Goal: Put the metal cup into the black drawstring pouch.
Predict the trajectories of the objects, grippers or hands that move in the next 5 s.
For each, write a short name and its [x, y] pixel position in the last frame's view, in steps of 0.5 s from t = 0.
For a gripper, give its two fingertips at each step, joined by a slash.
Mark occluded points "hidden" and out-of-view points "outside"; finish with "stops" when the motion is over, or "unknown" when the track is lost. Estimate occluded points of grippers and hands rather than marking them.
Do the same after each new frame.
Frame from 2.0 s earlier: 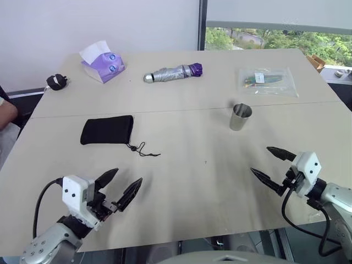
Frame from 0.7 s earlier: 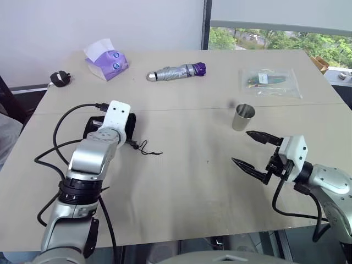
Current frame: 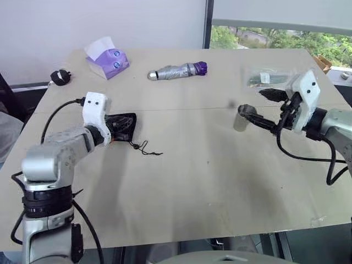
black drawstring pouch: [108, 129] [108, 129] [116, 127] [127, 125] [143, 123] [151, 123] [154, 122] [157, 124] [159, 127] [157, 129] [155, 135]
metal cup: [242, 117] [242, 117] [242, 117] [242, 117] [242, 117] [244, 114] [235, 115] [207, 123] [182, 135] [167, 136] hidden
left gripper: [130, 118]/[133, 123] [122, 130]/[131, 134] [129, 127]/[133, 130] [137, 123]/[140, 125] [151, 119]/[153, 122] [158, 119]/[160, 122] [159, 118]/[162, 121] [163, 120]/[166, 122] [169, 123]/[172, 125] [174, 127]/[176, 129] [171, 125]/[173, 128]
right gripper: [259, 92]/[239, 113] [239, 111]/[230, 143] [243, 111]/[233, 140] [250, 110]/[237, 136] [260, 101]/[246, 114] [255, 100]/[247, 105] [245, 107]/[241, 111] [215, 117]/[212, 121] [189, 130]/[186, 134] [171, 132]/[169, 135] [159, 132]/[157, 136]

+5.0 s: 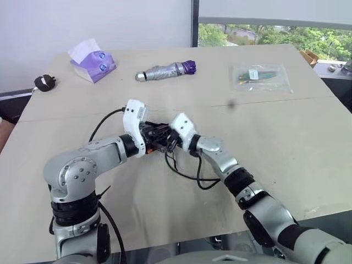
black drawstring pouch: [155, 135] [153, 128] [151, 121] [150, 123] [157, 136] [156, 136] [151, 130] [146, 124] [143, 122] [143, 123] [154, 123]
left gripper: [171, 125]/[173, 128] [165, 117]/[168, 119] [159, 108]/[162, 110] [153, 108]/[159, 111] [153, 109]/[167, 114] [157, 111]/[170, 117] [152, 115]/[161, 120] [147, 119]/[151, 122] [144, 116]/[146, 118] [142, 117]/[145, 119] [154, 110]/[159, 114]
right gripper: [159, 132]/[157, 136] [164, 131]/[158, 140] [169, 130]/[159, 143] [179, 125]/[178, 128] [204, 100]/[202, 105] [206, 116]/[201, 129] [200, 120]/[193, 139] [194, 125]/[185, 148] [176, 120]/[168, 143] [168, 128]/[166, 135] [177, 113]/[175, 116]

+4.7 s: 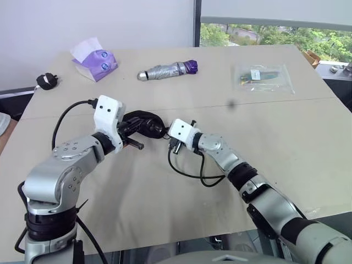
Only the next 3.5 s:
black drawstring pouch: [143, 124] [161, 122] [179, 119] [189, 122] [199, 122] [198, 122] [187, 119] [179, 113]
left gripper: [142, 118]/[145, 120] [163, 104]/[169, 110] [183, 89]/[194, 100] [197, 83]/[207, 96] [200, 83]/[209, 96] [217, 88]/[221, 97] [206, 90]/[208, 94] [198, 92]/[205, 101]
right gripper: [168, 130]/[167, 132] [182, 103]/[181, 105] [197, 75]/[196, 79] [202, 66]/[201, 70] [204, 64]/[203, 69] [204, 63]/[203, 68] [237, 44]/[236, 48] [258, 72]/[256, 74]

